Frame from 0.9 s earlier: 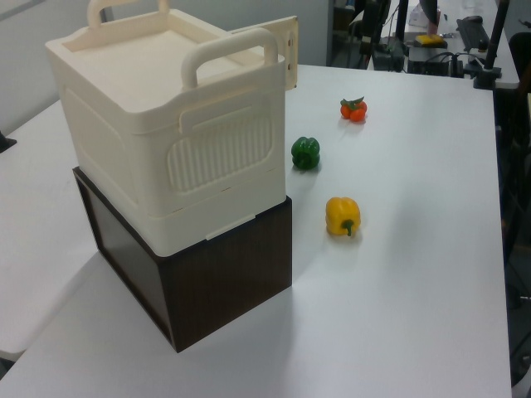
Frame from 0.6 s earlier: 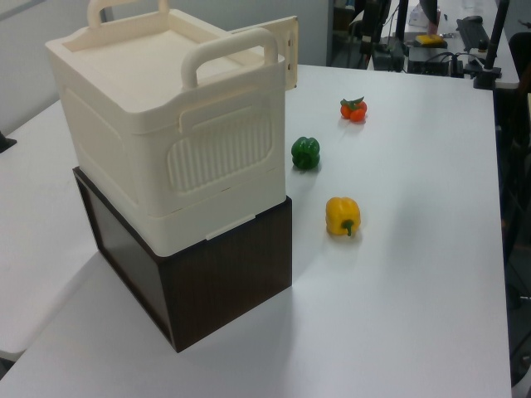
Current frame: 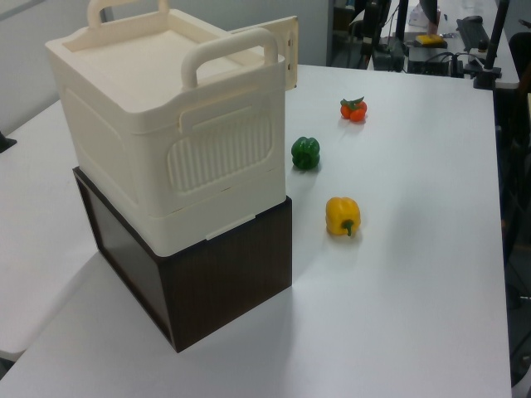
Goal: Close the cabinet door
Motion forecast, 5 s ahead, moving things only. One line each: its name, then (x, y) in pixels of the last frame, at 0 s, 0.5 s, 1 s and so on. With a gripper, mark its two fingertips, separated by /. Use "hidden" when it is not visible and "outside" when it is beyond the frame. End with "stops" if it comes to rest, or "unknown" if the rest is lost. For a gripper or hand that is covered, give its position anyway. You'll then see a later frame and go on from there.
cream cabinet door: (247, 66) (247, 66) (247, 66) (247, 66) (247, 66) (252, 68) (258, 73) (260, 80) (257, 88) (252, 94) hidden
gripper: (373, 46)/(366, 55) (368, 54)/(368, 54) (326, 36)/(326, 36) (297, 18)/(296, 18) (276, 34)/(276, 34) (268, 56)/(268, 56) (277, 71)/(277, 71) (276, 83)/(275, 83) (271, 96)/(270, 96) (269, 109)/(269, 109) (257, 121)/(257, 121)

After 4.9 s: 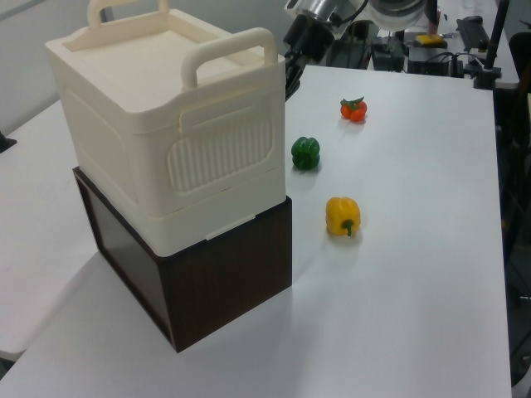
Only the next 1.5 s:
gripper: (260, 119)/(260, 119) (255, 123)/(255, 123) (295, 132)/(294, 132) (351, 90)/(345, 97)

